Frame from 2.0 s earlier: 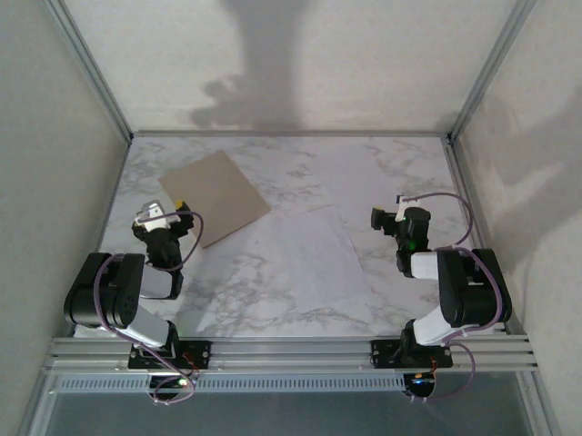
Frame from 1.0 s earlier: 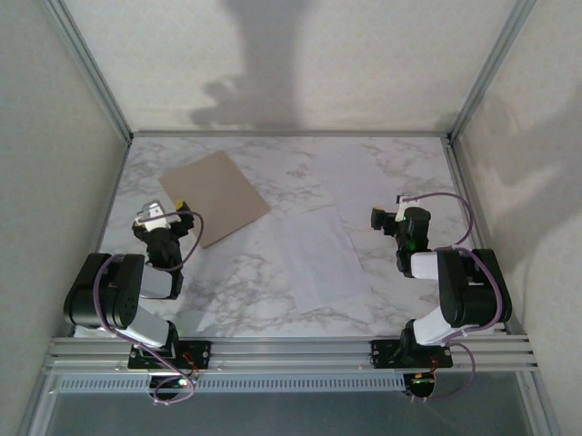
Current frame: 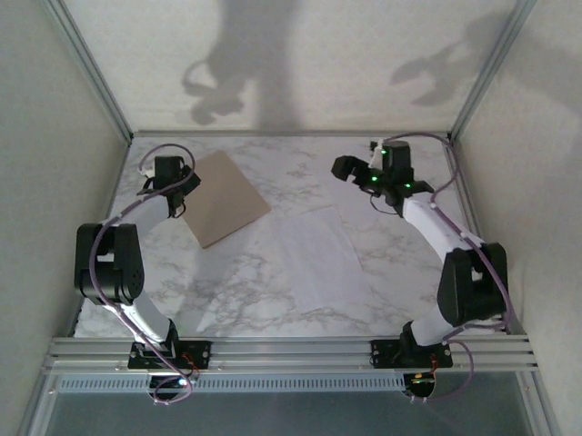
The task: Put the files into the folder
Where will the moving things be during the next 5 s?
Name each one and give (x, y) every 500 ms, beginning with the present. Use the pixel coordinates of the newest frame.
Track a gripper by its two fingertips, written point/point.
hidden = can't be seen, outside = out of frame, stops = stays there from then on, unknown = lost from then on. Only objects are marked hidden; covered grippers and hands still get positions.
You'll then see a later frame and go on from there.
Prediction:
brown cardboard folder: (215, 198) (215, 198) (216, 197) (218, 197) (219, 197) (219, 197) (217, 198) (214, 198) (215, 199) (219, 201) (236, 206)
robot's left gripper: (163, 197)/(186, 177) (166, 197)/(185, 181) (173, 192)/(192, 180) (171, 193)/(195, 179) (173, 195)/(196, 181) (173, 196)/(196, 181) (173, 196)/(196, 180) (174, 196)/(196, 180) (175, 196)/(196, 179) (182, 196)/(202, 179) (206, 202)/(225, 186)
robot's right gripper: (335, 167)/(358, 179) (289, 175)/(312, 183) (257, 187)/(277, 190) (247, 194)/(265, 196) (246, 198)/(261, 200) (246, 199)/(262, 200) (247, 201)/(264, 201) (239, 206)/(255, 207) (236, 208)/(251, 210) (239, 209)/(249, 211) (247, 213)/(255, 215)

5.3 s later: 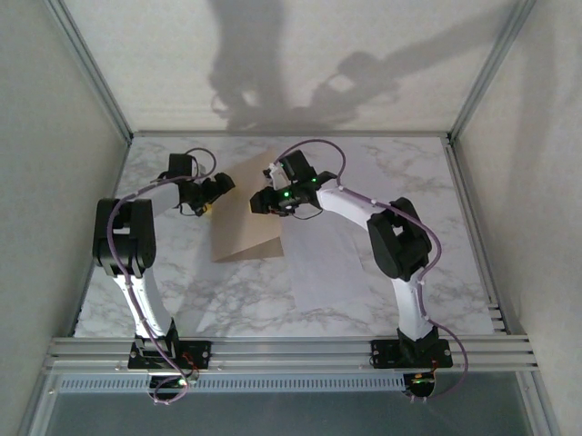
brown cardboard folder: (246, 209) (258, 211) (266, 213) (266, 213) (264, 213) (263, 213) (256, 213) (251, 214) (258, 213) (266, 213) (253, 213)
white paper sheet: (321, 258) (328, 262) (332, 264) stops
robot's left gripper: (214, 205)/(232, 188) (228, 209)/(247, 193) (211, 194)/(235, 181) (225, 216)/(256, 216) (232, 227)/(264, 231) (200, 221)/(235, 217) (172, 223)/(207, 209) (139, 223)/(171, 201) (123, 198)/(158, 175) (159, 188)/(191, 172) (156, 183)/(189, 170)
robot's right gripper: (250, 211)/(261, 213) (254, 211)/(269, 213) (250, 201)/(265, 204) (242, 186)/(255, 193) (236, 179)/(249, 187) (222, 176)/(235, 183) (225, 182)/(241, 189) (238, 189)/(257, 194) (257, 191)/(277, 197) (236, 191)/(254, 197) (198, 181)/(218, 189)

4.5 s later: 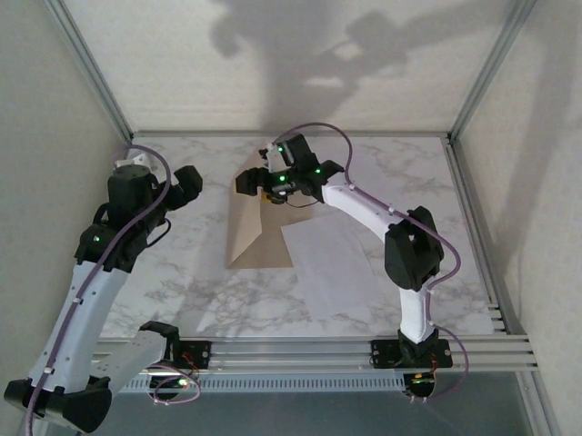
brown cardboard folder: (266, 213) (253, 213) (242, 215) (236, 217) (233, 219) (231, 221) (230, 223) (233, 223) (248, 217) (256, 214) (256, 214)
robot's left gripper: (159, 188)/(191, 172) (156, 183)/(189, 170) (155, 184)/(189, 173) (178, 204)/(207, 192) (179, 229)/(205, 211) (177, 247)/(201, 227) (186, 240)/(210, 222) (206, 241)/(230, 227) (229, 231)/(254, 221) (243, 222)/(268, 214) (281, 225)/(303, 220)
robot's right gripper: (236, 191)/(253, 197) (197, 181)/(217, 189) (179, 187)/(198, 197) (181, 197)/(201, 208) (202, 195)/(223, 206) (227, 173)/(246, 183) (256, 191)/(277, 198) (307, 211)/(331, 220) (340, 223)/(365, 235) (348, 231)/(372, 245) (348, 240)/(371, 254)

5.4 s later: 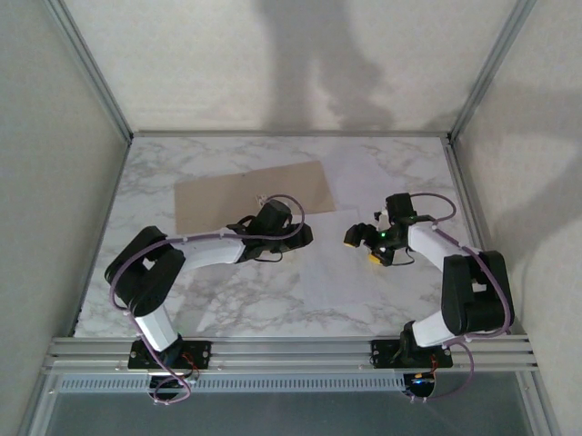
white paper sheet: (334, 260) (334, 260) (333, 260) (332, 259) (329, 255) (312, 211) (295, 180) (289, 174) (302, 175) (314, 173) (313, 172)
robot's left gripper: (295, 240)/(309, 236) (293, 248)/(306, 244) (294, 253)/(305, 250) (297, 254)/(304, 252) (300, 250)/(301, 250) (299, 207)/(299, 207) (284, 164)/(284, 164) (275, 160)/(275, 160) (285, 153)/(285, 153) (291, 164)/(291, 164) (271, 159)/(271, 159)
robot's right gripper: (347, 244)/(368, 257) (345, 246)/(364, 259) (344, 246)/(363, 259) (343, 245)/(362, 258) (341, 245)/(360, 259) (340, 214)/(355, 227) (341, 192)/(349, 203) (344, 181)/(348, 190) (344, 172)/(343, 181) (345, 169)/(341, 178) (343, 174)/(339, 180)

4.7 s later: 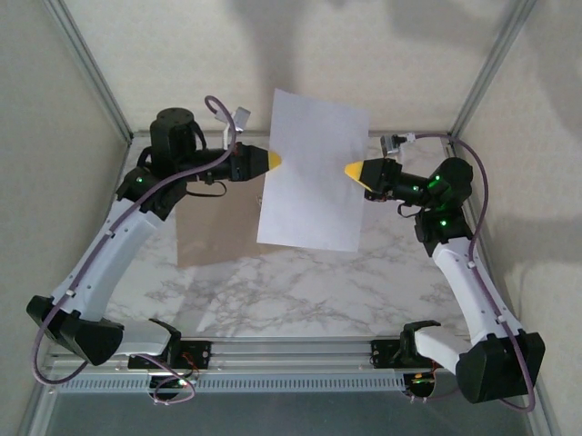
white paper sheet: (315, 171) (311, 172) (311, 176) (310, 179) (311, 181) (324, 193) (345, 205) (367, 208) (367, 197) stops
robot's left gripper: (280, 160)/(280, 160) (271, 161)/(271, 161) (272, 165)/(272, 165) (271, 167)/(272, 167) (268, 168)/(269, 167) (245, 161)/(261, 157) (244, 193)/(265, 185) (262, 174)/(285, 169) (275, 180)/(296, 178) (281, 188)/(303, 183) (230, 193)/(251, 184)
robot's right gripper: (346, 170)/(341, 177) (341, 178)/(338, 184) (338, 184)/(337, 187) (336, 189)/(336, 190) (336, 191)/(336, 191) (341, 196)/(341, 196) (358, 211)/(358, 211) (370, 210)/(370, 210) (372, 201)/(372, 201) stops

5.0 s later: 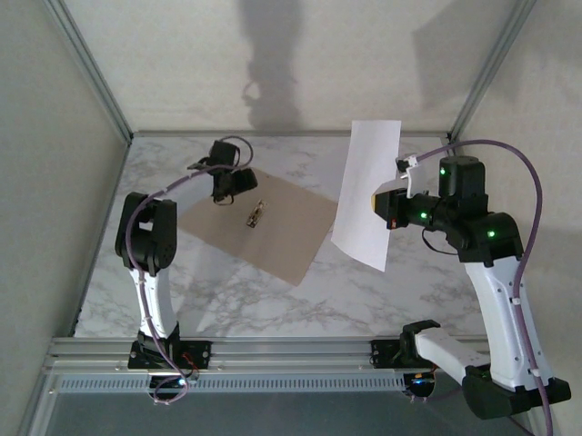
brown cardboard folder: (252, 217) (254, 219) (257, 221) (258, 223) (258, 223) (262, 222) (272, 219) stops
white paper sheet: (367, 194) (364, 192) (360, 190) (344, 186) (311, 180) (276, 177) (254, 176) (259, 185) (256, 189) (255, 187) (251, 193)
robot's left gripper: (230, 192)/(251, 183) (240, 225)/(259, 218) (253, 242)/(273, 236) (230, 220)/(251, 210) (184, 227)/(202, 211) (198, 239)/(214, 226) (205, 242)/(222, 229) (190, 246)/(206, 231) stops
robot's right gripper: (372, 200)/(373, 200) (370, 197)/(370, 197) (367, 198)/(367, 198) (350, 190)/(350, 190) (316, 185)/(316, 185) (278, 187)/(278, 187) (267, 183)/(267, 183) (269, 188)/(269, 188) (267, 192)/(268, 192) (265, 191)/(265, 191) (260, 197)/(260, 197)

